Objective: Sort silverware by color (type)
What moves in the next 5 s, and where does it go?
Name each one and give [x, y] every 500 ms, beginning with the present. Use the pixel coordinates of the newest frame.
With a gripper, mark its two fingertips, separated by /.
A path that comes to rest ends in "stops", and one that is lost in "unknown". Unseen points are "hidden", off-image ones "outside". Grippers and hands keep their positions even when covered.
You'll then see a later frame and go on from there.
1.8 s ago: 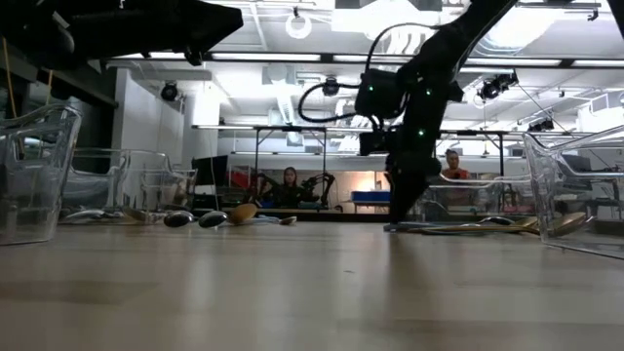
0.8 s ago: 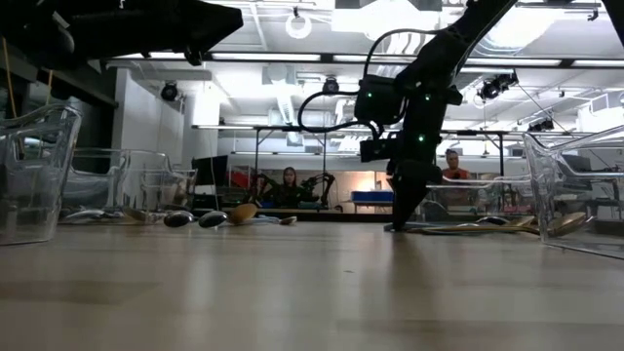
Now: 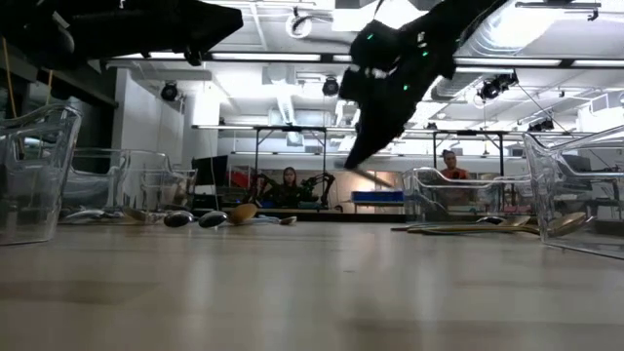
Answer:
grey-handled spoon: [382, 182] [340, 100] [330, 81] [326, 64] [326, 56] [326, 57] [314, 69] [277, 57] [242, 34] [238, 29] hidden
robot's left gripper: [243, 22]/[242, 15] [253, 29]/[252, 23] [293, 59]/[292, 52] [315, 59]/[312, 43] [335, 60]/[335, 48] [338, 57]/[338, 53] [333, 68]/[333, 67] [288, 57]/[288, 56] [252, 30]/[251, 29] [248, 16]/[247, 15] outside
robot's right gripper: [347, 161]/[346, 162] [324, 50]/[324, 53] [319, 37]/[319, 39] [319, 20]/[320, 22] [320, 9]/[320, 12] [320, 12]/[320, 15] [320, 23]/[321, 31] [340, 54]/[345, 60] [344, 65]/[349, 70] stops

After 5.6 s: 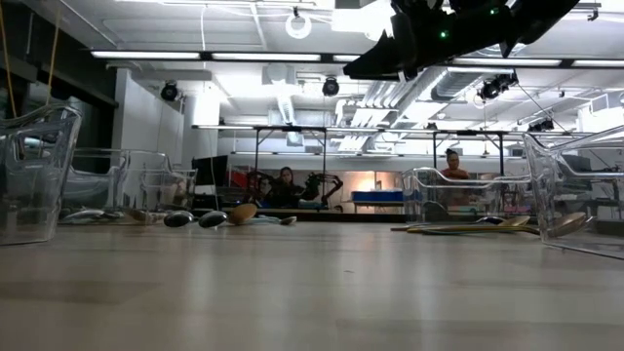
robot's left gripper: outside outside outside outside outside outside outside outside [270, 27]/[267, 17] [268, 7]/outside [269, 22]/[268, 13]
robot's right gripper: [345, 72]/[349, 75] [345, 71]/[349, 74] [345, 71]/[349, 74] [345, 71]/[349, 75] [345, 71]/[349, 75] [345, 71]/[349, 75] [344, 70]/[349, 74] [344, 68]/[349, 72] [345, 71]/[349, 75] [341, 54]/[343, 62] [340, 52]/[342, 61]

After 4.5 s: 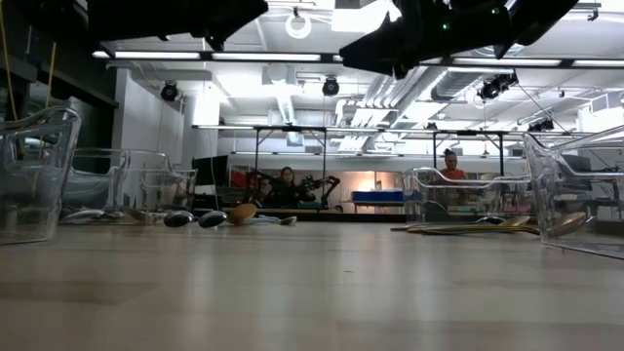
grey-handled spoon: [275, 219] [275, 219] [275, 219] [275, 219] [275, 219] [275, 219] [277, 218] [280, 216] [284, 214] [288, 214] [316, 217]
robot's left gripper: [268, 7]/outside [269, 22]/[268, 13] [270, 34]/[269, 25] [270, 33]/[269, 25] [269, 24]/[268, 15] [269, 21]/[268, 12] [269, 20]/[268, 10] [269, 19]/[268, 10] [269, 20]/[268, 10] [269, 20]/[268, 10] [260, 7]/outside
robot's right gripper: [341, 54]/[343, 62] [340, 52]/[342, 61] [341, 53]/[343, 62] [341, 66]/[345, 75] [303, 140]/[310, 138] [282, 183]/[292, 183] [270, 198]/[284, 200] [286, 214]/[287, 214] [296, 223]/[296, 223] [305, 236]/[305, 236] [359, 244]/[359, 244]

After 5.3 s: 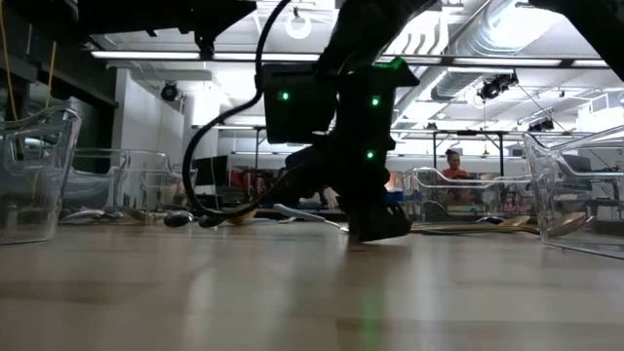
grey-handled spoon: [323, 220] [318, 223] [322, 225] [323, 227] [324, 230] [324, 231] [323, 231] [322, 231] [331, 225] [356, 210] [303, 55]
robot's left gripper: [256, 4]/outside [256, 5]/outside [256, 5]/outside [256, 6]/outside [257, 12]/outside [257, 9]/outside [257, 12]/outside [257, 11]/outside [257, 12]/outside [257, 16]/[254, 3] [266, 27]/[264, 16]
robot's right gripper: [362, 244]/[362, 244] [365, 236]/[365, 235] [371, 233]/[371, 233] [365, 210]/[365, 210] [360, 170]/[360, 170] [339, 151]/[339, 151] [330, 212]/[330, 212] [330, 235]/[330, 232] [333, 233]/[333, 233] [360, 208]/[360, 208] [300, 58]/[300, 58]

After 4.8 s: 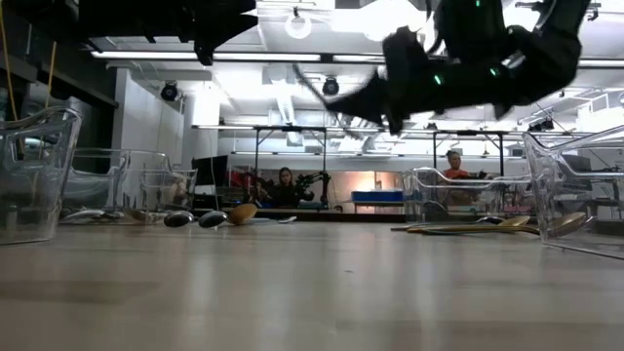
grey-handled spoon: [327, 104] [299, 49] [295, 44] [294, 44] [293, 44] [279, 64] [251, 71] [238, 55] hidden hidden hidden
robot's left gripper: [258, 20]/[256, 7] [273, 25]/[271, 15] [277, 20]/[274, 5] [292, 21]/[291, 7] [289, 23]/[289, 20] [279, 42]/[279, 40] [255, 49]/[255, 47] [256, 36]/[256, 33] outside outside outside
robot's right gripper: [323, 99]/[323, 99] [295, 52]/[295, 52] [294, 45]/[294, 45] [294, 47]/[294, 47] [294, 48]/[294, 49] [301, 87]/[310, 91] [326, 71]/[328, 80] [364, 51]/[366, 64] [364, 54]/[366, 67] [364, 55]/[366, 68] [364, 43]/[366, 55]

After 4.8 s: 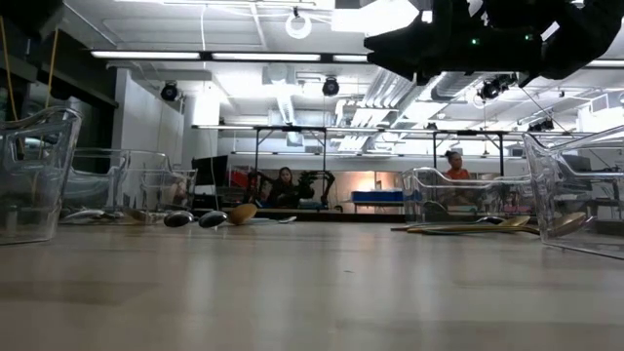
robot's left gripper: outside outside outside outside outside [270, 66]/[273, 61] [269, 65]/[272, 62] [270, 68]/[273, 64] [270, 68]/[273, 64] [272, 98]/[278, 95] [267, 167]/[274, 167]
robot's right gripper: [364, 44]/[366, 56] [364, 43]/[366, 55] [364, 43]/[366, 55] [364, 43]/[366, 55] [364, 46]/[366, 58] [364, 55]/[366, 66] [364, 63]/[366, 74] stops

